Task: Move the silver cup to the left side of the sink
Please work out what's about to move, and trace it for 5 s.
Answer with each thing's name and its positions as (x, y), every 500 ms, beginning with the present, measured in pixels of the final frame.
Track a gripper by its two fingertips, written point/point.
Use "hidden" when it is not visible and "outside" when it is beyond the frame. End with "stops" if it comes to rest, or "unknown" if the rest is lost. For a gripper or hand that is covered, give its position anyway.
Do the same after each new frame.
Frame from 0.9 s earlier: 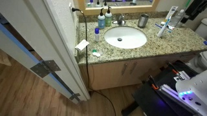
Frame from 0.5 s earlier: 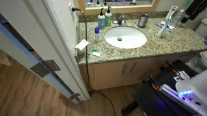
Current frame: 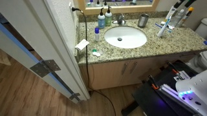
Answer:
black robot gripper: (175, 8)/(186, 7) outside outside (155, 4)/(166, 5) (154, 10)/(165, 11) (151, 13)/(161, 16) (149, 15)/(158, 17) (146, 16)/(154, 19) (146, 17)/(152, 20) (148, 18)/(150, 19) (149, 16)/(151, 17)

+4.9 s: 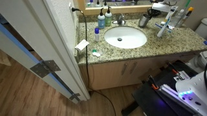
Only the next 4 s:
silver cup: (144, 20) (147, 15) (140, 17) (132, 19) (121, 21) (109, 21) (102, 23) (99, 25) (97, 26)
black robot gripper: (148, 18)/(150, 19) (151, 10)/(153, 11) (143, 12)/(145, 13) (135, 14)/(137, 15) (125, 16)/(127, 16) (113, 17)/(115, 17) (106, 19)/(108, 19) (103, 22)/(105, 22) (101, 23)/(102, 24)

